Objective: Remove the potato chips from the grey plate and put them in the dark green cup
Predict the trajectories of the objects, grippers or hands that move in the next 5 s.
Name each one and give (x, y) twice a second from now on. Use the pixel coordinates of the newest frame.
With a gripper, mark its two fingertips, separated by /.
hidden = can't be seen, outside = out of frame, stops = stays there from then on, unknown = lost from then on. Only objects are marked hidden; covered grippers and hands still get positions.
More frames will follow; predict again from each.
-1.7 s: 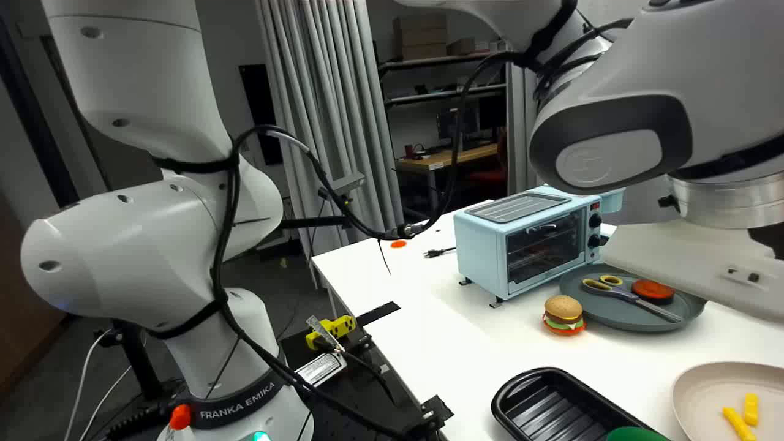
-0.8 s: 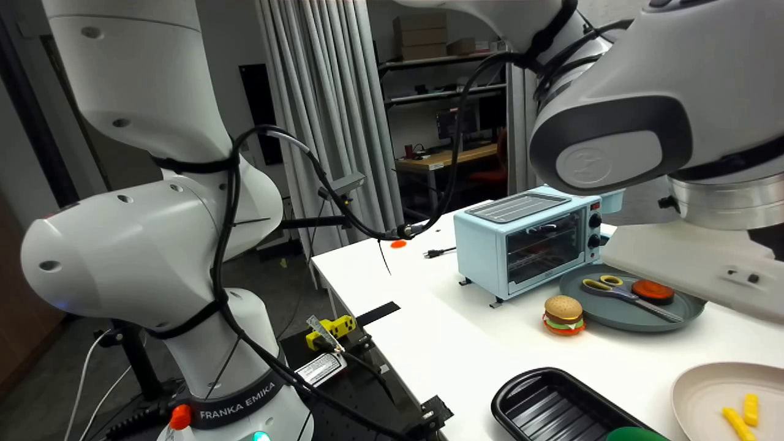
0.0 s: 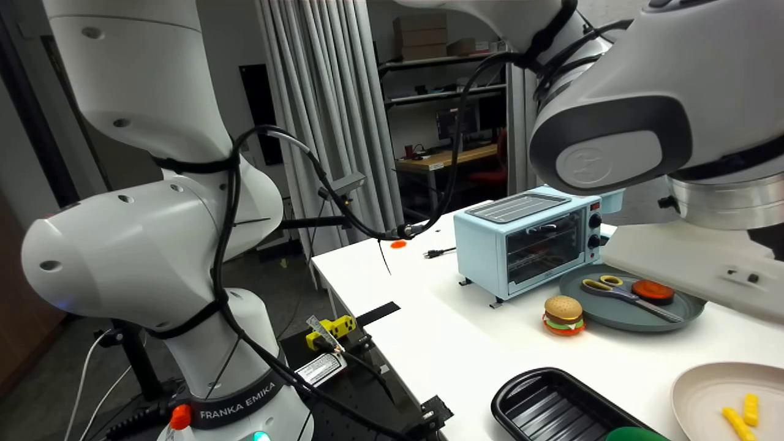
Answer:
gripper: outside/(708, 304) outside/(707, 305) outside/(702, 348) outside/(730, 347) outside/(720, 372) outside/(702, 371) outside/(697, 371) outside/(696, 375) outside/(697, 387) (773, 418)/(694, 402) (762, 411)/(695, 408)

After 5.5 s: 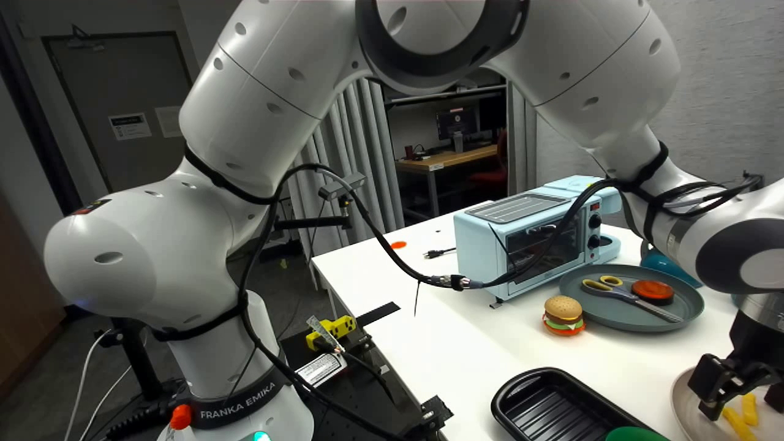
yellow crinkle-cut chip: (750, 409) (752, 410) (769, 415) (774, 412) (746, 389) (712, 386) (679, 392) (643, 428) hidden hidden hidden
gripper: (771, 409)/(710, 417) (770, 407)/(729, 416) (764, 410)/(750, 413) (778, 418)/(762, 420) (754, 388)/(737, 389) (703, 385)/(686, 383) (677, 394)/(659, 389) (646, 436)/(628, 429) (625, 435)/(608, 428) (674, 435)/(624, 418) outside/(705, 414)

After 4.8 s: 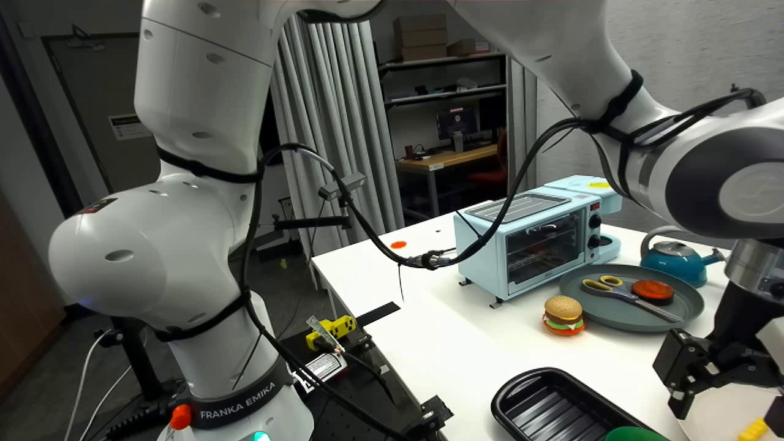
yellow crinkle-cut chip: (753, 431) (753, 431) (753, 431) (753, 430) (747, 417) (742, 403) (724, 389) (693, 404) (677, 428) hidden hidden
gripper: (768, 433)/(679, 417) outside/(728, 419) outside/(715, 424) outside/(738, 425) (780, 438)/(764, 433) (773, 425)/(758, 421) (726, 387)/(713, 384) (695, 404)/(682, 399) (674, 425)/(661, 419) outside outside/(610, 425)

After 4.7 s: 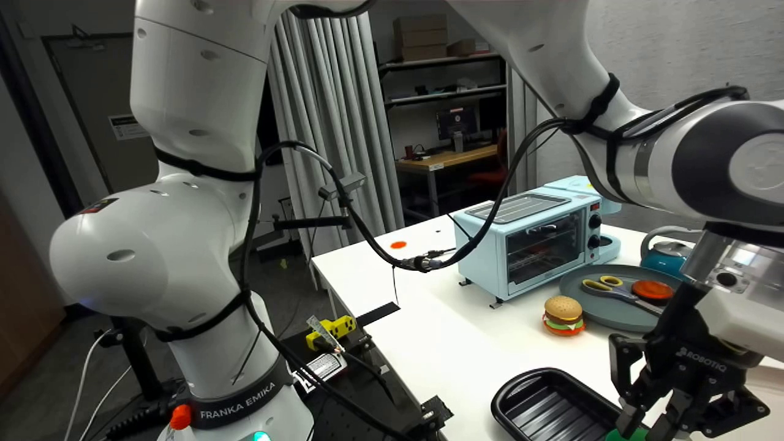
gripper: outside/(627, 438) outside/(618, 419) outside/(718, 413) outside outside outside outside outside outside outside outside

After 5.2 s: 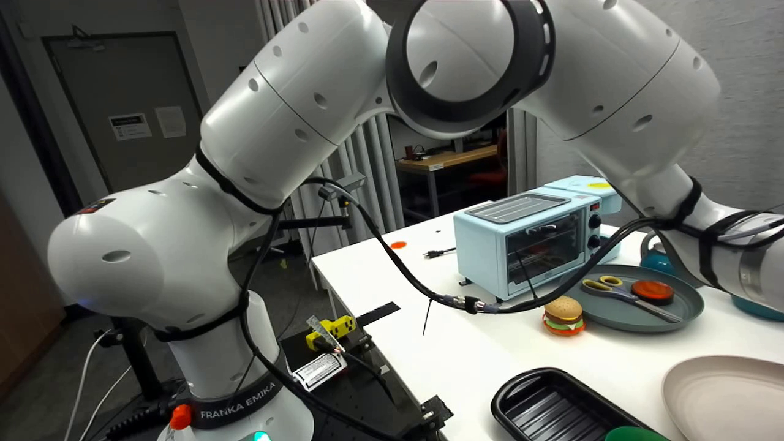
yellow crinkle-cut chip: hidden hidden hidden hidden hidden hidden hidden hidden hidden (725, 383) (703, 390)
gripper: outside outside outside outside outside outside outside outside outside (744, 402)/(714, 393) (717, 403)/(687, 393)

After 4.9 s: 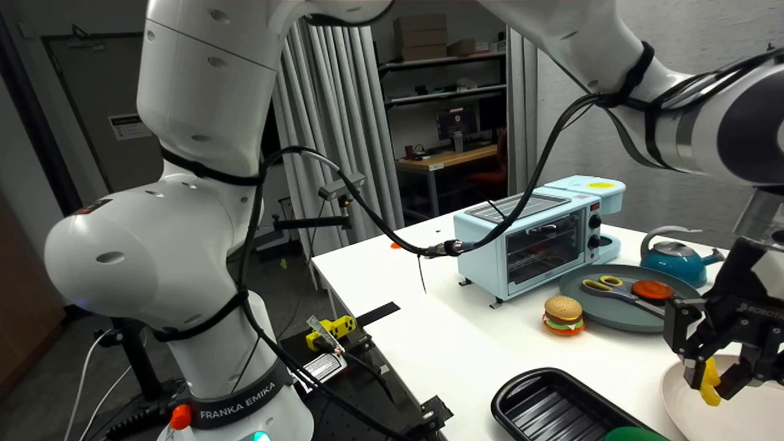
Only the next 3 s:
yellow crinkle-cut chip: (709, 382) (685, 410) (660, 423) (637, 431) hidden hidden hidden
gripper: (722, 399)/(692, 389) (703, 425)/(672, 413) outside/(634, 435) outside/(625, 437) outside/(621, 438) outside/(617, 421) (727, 389)/(641, 368)

